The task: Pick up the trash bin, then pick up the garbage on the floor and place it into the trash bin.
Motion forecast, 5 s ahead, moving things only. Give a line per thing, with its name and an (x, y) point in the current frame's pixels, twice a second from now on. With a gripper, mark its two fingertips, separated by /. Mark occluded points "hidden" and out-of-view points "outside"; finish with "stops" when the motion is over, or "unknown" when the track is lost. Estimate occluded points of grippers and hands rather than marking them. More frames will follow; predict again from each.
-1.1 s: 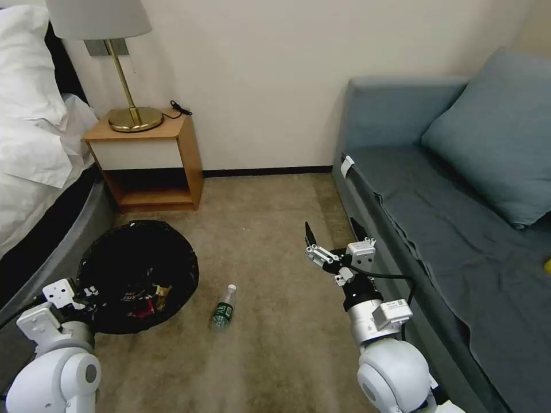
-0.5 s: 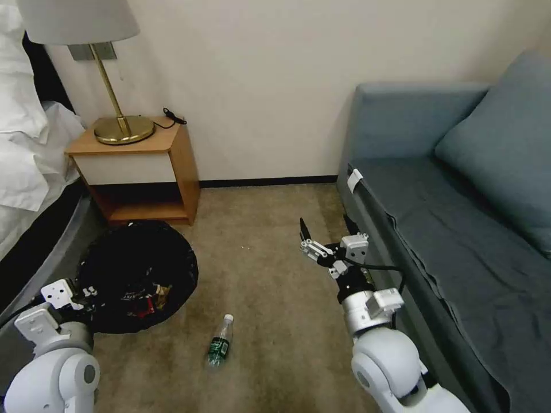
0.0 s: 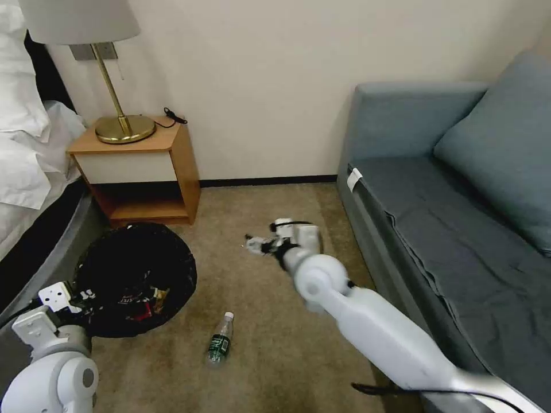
trash bin with black liner: (135, 280) (132, 283) (132, 286) (133, 287) (134, 286) (137, 286) (143, 285) (149, 284) (156, 283) (159, 283) (163, 285)
plastic bottle with green label: (220, 342) (220, 342) (220, 342) (220, 341) (223, 340) (227, 337) (217, 307) (202, 271) (188, 235) (179, 267) (171, 296)
robot's left gripper: (84, 287)/(85, 286) (82, 291)/(83, 290) (80, 295)/(81, 294) (81, 294)/(83, 293) (83, 294)/(84, 293) (87, 292)/(88, 292) (89, 291)/(90, 291) (94, 290)/(95, 289) (109, 287)/(110, 287) (112, 287)/(113, 286) (118, 287)/(119, 287)
robot's right gripper: (280, 235)/(249, 236) (252, 288)/(223, 297) (232, 321)/(204, 336) (233, 328)/(205, 345) (232, 334)/(214, 347) (232, 336)/(227, 340) (238, 320)/(233, 323) (257, 260)/(252, 262) (184, 244)/(178, 247) (174, 271)/(163, 276) (188, 262)/(155, 277)

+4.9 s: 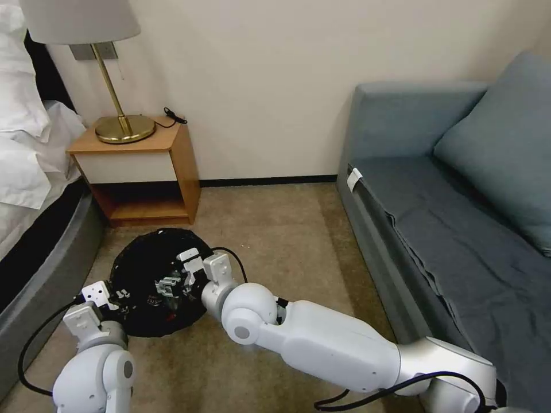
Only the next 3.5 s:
trash bin with black liner: (162, 283) (169, 293) (174, 314) stops
plastic bottle with green label: (171, 293) (169, 307) (176, 321) (175, 323) stops
robot's left gripper: (118, 287)/(119, 287) (127, 303)/(128, 303) (134, 326)/(135, 325) (132, 330)/(137, 326) (98, 321)/(125, 304) (95, 263)/(139, 255) (118, 249)/(164, 247) (122, 253)/(168, 253)
robot's right gripper: (185, 264)/(156, 278) (200, 240)/(161, 256) (208, 238)/(170, 253) (211, 240)/(174, 254) (215, 238)/(178, 251) (288, 174)/(250, 184) (411, 194)/(362, 193) (411, 220)/(362, 217)

